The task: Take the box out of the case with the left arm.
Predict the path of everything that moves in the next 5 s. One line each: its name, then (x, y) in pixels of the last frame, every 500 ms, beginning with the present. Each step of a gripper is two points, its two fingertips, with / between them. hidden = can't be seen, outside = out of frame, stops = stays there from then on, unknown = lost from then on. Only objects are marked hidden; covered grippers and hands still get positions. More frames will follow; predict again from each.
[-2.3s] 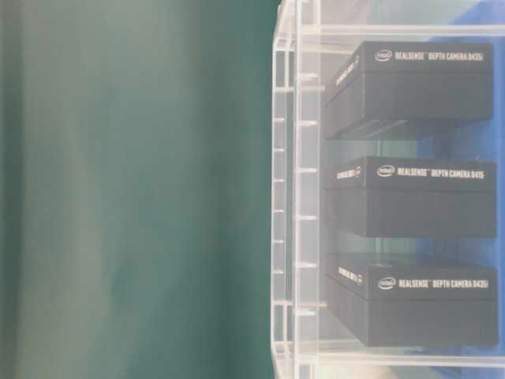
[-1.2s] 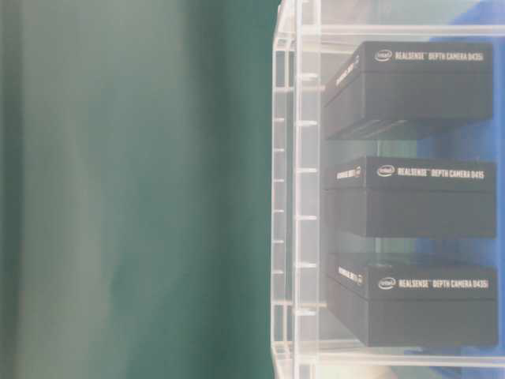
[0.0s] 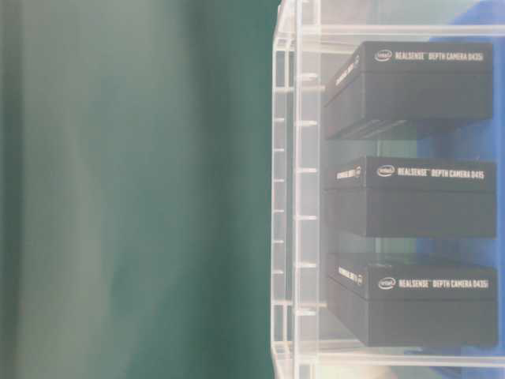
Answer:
robot's left gripper: outside outside outside outside outside outside outside outside outside outside/(176, 307) (199, 305)/(189, 211)

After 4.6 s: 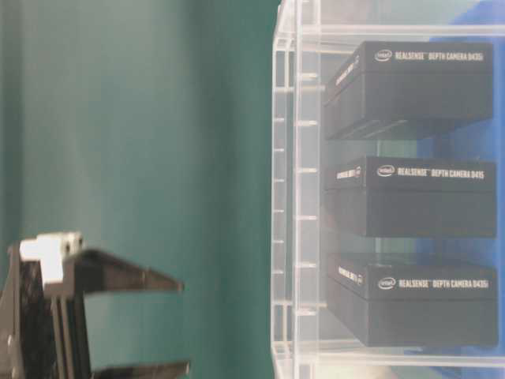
robot's left gripper: outside/(177, 284) (205, 290)/(196, 196) (219, 242)/(208, 151) (223, 240)/(213, 150) (223, 240)/(213, 149) (223, 237)/(212, 147) (223, 238)/(213, 148) (232, 234)/(221, 144) (286, 240)/(279, 151) (323, 240)/(315, 152) (342, 242)/(333, 154)

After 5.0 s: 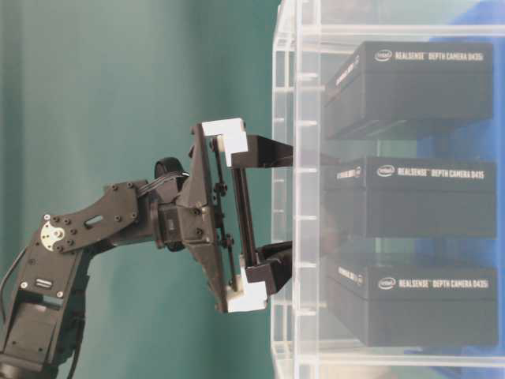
black RealSense D415 box: (410, 197) (410, 197) (410, 199) (410, 201) (375, 201) (224, 183) (126, 189) (108, 192) (112, 193) (115, 194) (103, 187)
robot's left gripper: (342, 242)/(333, 154) (372, 239)/(366, 151) (379, 235)/(374, 157) (379, 230)/(374, 164) (349, 235)/(345, 169) (219, 218)/(211, 149) (113, 230)/(99, 161) (111, 230)/(98, 161) (112, 230)/(99, 161) (116, 232)/(104, 162) (110, 230)/(96, 154)

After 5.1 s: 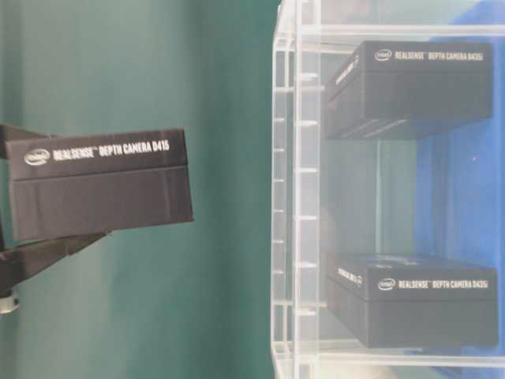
black RealSense D415 box: (99, 185) (57, 185) (58, 224) (134, 250) (317, 257) (497, 264) (495, 254) (493, 244) stops
robot's left gripper: (106, 230)/(92, 150) (69, 254)/(52, 142) (10, 312)/outside (148, 306)/(138, 166) (416, 291)/(400, 155) outside outside outside (382, 326)/(357, 130) (219, 322)/(194, 141) outside/(119, 349)

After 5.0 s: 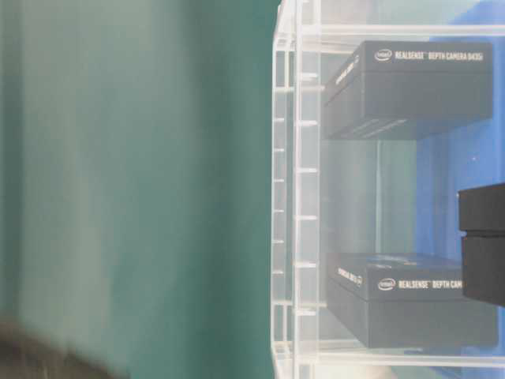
robot's left gripper: outside/(119, 348) outside outside outside outside outside outside outside/(192, 290) (226, 318)/(215, 228) stops

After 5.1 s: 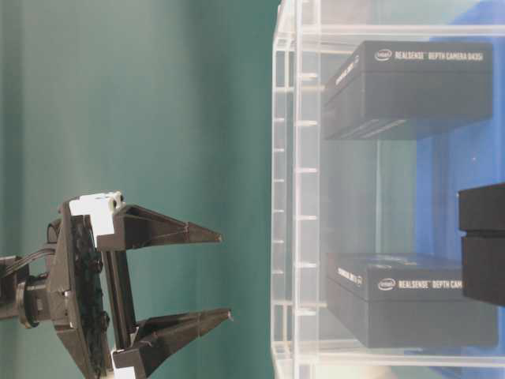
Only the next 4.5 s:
black RealSense D435i box: (411, 300) (411, 300) (411, 300) (411, 300) (411, 300) (411, 299) (411, 299) (391, 298) (281, 294) (172, 290)
robot's left gripper: (226, 319)/(215, 229) (228, 321)/(217, 230) (264, 333)/(258, 243) (304, 334)/(298, 243) (339, 330)/(335, 240) (361, 333)/(357, 243) (363, 325)/(360, 251) (363, 325)/(360, 257) (312, 315)/(309, 245) (160, 312)/(148, 241)

